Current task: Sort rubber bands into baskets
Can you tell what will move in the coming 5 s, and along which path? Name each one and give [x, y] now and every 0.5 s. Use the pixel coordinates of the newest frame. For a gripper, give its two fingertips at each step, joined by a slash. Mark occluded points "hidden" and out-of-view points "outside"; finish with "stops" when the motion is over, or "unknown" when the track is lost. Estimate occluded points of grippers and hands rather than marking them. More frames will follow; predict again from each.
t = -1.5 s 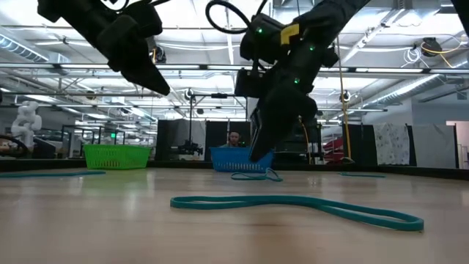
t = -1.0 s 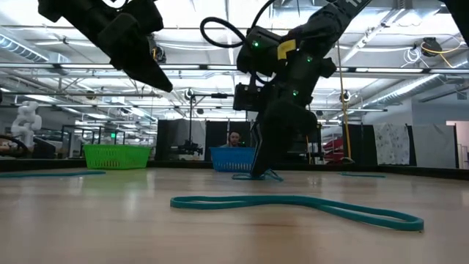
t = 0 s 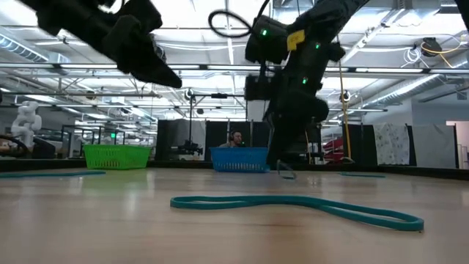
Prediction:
robot's left gripper: [182, 85]/[181, 83] [185, 85]/[184, 82] [184, 83]/[182, 78] [183, 81]/[180, 76] [186, 77]/[183, 71] [184, 79]/[181, 74] [166, 102]/[163, 96] [101, 149]/[100, 146] [60, 159]/[60, 159] [53, 170]/[52, 172] [43, 178]/[38, 181]
robot's right gripper: [269, 164]/[269, 164] [324, 81]/[324, 81] outside outside outside outside outside [322, 31]/[315, 44] [266, 45]/[261, 51] [252, 46]/[248, 52] [250, 47]/[246, 53]

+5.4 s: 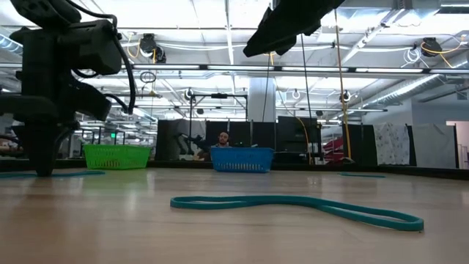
teal rubber band: [50, 175] [92, 154] [152, 89] [160, 86] [164, 91] [166, 100] [218, 91] [372, 54] hidden hidden hidden
robot's left gripper: [42, 180]/[42, 180] [101, 139]/[101, 139] [152, 76]/[152, 75] [159, 64]/[159, 64] [160, 61]/[160, 61] [164, 70]/[159, 62] [147, 99]/[136, 89] [140, 99]/[127, 87] [138, 98]/[125, 87] [139, 98]/[126, 87] [131, 97]/[116, 83]
robot's right gripper: [250, 47]/[246, 53] [242, 36]/[238, 42] [183, 30]/[183, 35] [168, 50]/[171, 54] [170, 58]/[171, 60] [172, 61]/[172, 61] [225, 37]/[225, 37] outside outside outside outside

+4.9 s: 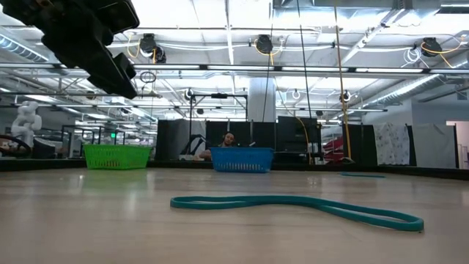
teal rubber band: hidden hidden hidden hidden hidden hidden hidden [4, 15] [95, 45] [153, 53] [186, 54]
robot's left gripper: [135, 98]/[121, 85] [117, 94]/[96, 76] [84, 64]/[45, 35] outside outside outside outside outside outside outside outside
robot's right gripper: outside outside outside outside outside outside outside outside outside outside/[177, 11] outside/[176, 9]

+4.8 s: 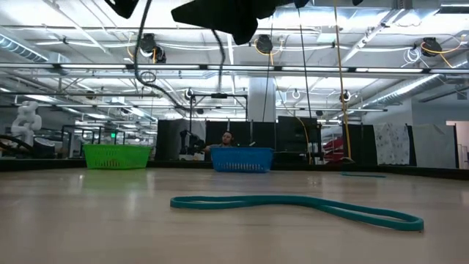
teal rubber band: [180, 53] [196, 56] [206, 57] hidden hidden hidden hidden hidden hidden hidden hidden
robot's left gripper: outside outside [164, 31]/[158, 13] [124, 106]/[120, 105] [146, 108]/[142, 105] [171, 54]/[160, 43] [171, 52]/[159, 41] [171, 51]/[159, 41] [170, 51]/[157, 40] [169, 62]/[157, 52] [172, 76]/[160, 67]
robot's right gripper: outside/[177, 14] [182, 9]/[182, 10] outside outside outside outside outside outside outside outside/[351, 20] [244, 118]/[240, 122]

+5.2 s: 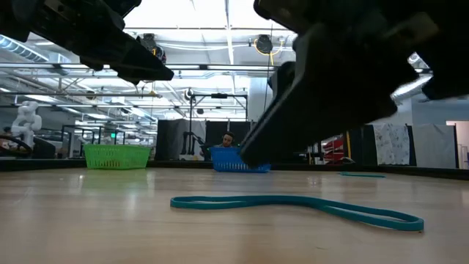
teal rubber band: [298, 210] [306, 158] [315, 106] [322, 65] hidden hidden hidden hidden hidden hidden hidden
robot's left gripper: [172, 77]/[159, 68] [172, 77]/[159, 68] [172, 77]/[159, 68] [171, 79]/[158, 69] [171, 78]/[159, 68] [171, 78]/[159, 68] [171, 78]/[159, 69] [171, 78]/[159, 69] [171, 79]/[159, 69] [173, 80]/[162, 71] [180, 86]/[170, 77]
robot's right gripper: [246, 155]/[242, 152] [255, 213]/[252, 203] [267, 181]/[266, 181] outside outside outside outside outside outside [436, 69]/[428, 75] [355, 113]/[356, 114]

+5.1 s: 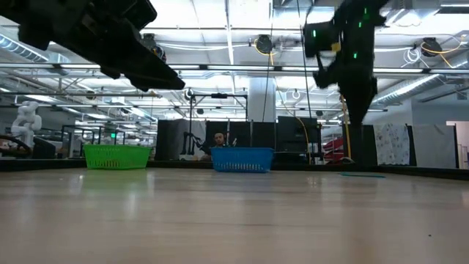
teal rubber band: [362, 175] [362, 175] [362, 175] [358, 167] [372, 141] [412, 95] [437, 67] hidden hidden hidden hidden
robot's left gripper: [183, 87]/[175, 79] [203, 77]/[198, 67] [212, 65]/[208, 55] [218, 54]/[216, 45] [216, 54]/[212, 43] [216, 39]/[210, 26] [214, 31]/[206, 16] [214, 32]/[206, 17] [213, 30]/[204, 15] [212, 35]/[203, 20] [206, 46]/[197, 30]
robot's right gripper: [355, 124]/[357, 124] [352, 160]/[354, 160] [355, 179]/[355, 179] [353, 171]/[353, 171] [345, 129]/[345, 129] [371, 89]/[371, 89] outside outside outside outside outside

